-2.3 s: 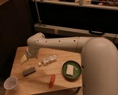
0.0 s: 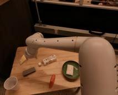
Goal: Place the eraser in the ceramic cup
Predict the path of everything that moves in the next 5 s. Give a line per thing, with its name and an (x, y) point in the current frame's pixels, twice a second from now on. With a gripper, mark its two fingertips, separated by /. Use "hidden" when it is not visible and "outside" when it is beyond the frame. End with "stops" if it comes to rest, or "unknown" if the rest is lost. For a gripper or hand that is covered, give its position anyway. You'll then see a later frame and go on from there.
robot's right gripper: (34, 59)/(20, 65) (34, 59)/(20, 65) (33, 59)/(19, 66) (32, 59)/(19, 66) (32, 60)/(18, 67) (31, 60)/(18, 67) (31, 60)/(18, 68) (30, 59)/(18, 68) (29, 55)/(20, 66) (30, 56)/(24, 67) (31, 58)/(26, 71)

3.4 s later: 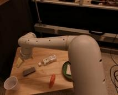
robot's right gripper: (30, 60)/(18, 68) (29, 55)/(20, 66) (30, 55)/(23, 66) (30, 58)/(26, 70) (30, 59)/(26, 71) (31, 60)/(26, 72) (30, 61)/(26, 73) (30, 62)/(26, 74) (30, 62)/(25, 75) (30, 63)/(25, 76) (30, 64)/(25, 76)

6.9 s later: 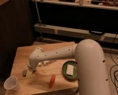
dark gray eraser: (29, 72) (29, 72) (29, 72) (29, 72) (29, 72) (29, 72) (29, 72) (30, 73) (30, 73) stops
robot's right gripper: (32, 66)/(27, 78) (33, 65)/(29, 77) (32, 64)/(31, 76) (32, 64)/(32, 76) (33, 63)/(34, 75) (34, 63)/(35, 74) (33, 62)/(34, 73) (31, 63)/(34, 74) (31, 65)/(33, 74) (32, 68)/(33, 71) (34, 66)/(34, 68)

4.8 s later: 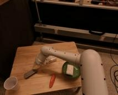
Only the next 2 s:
robot's right gripper: (34, 68)/(34, 69) (33, 65)/(34, 70) (32, 63)/(34, 74) (30, 61)/(33, 72) (28, 67)/(32, 77)

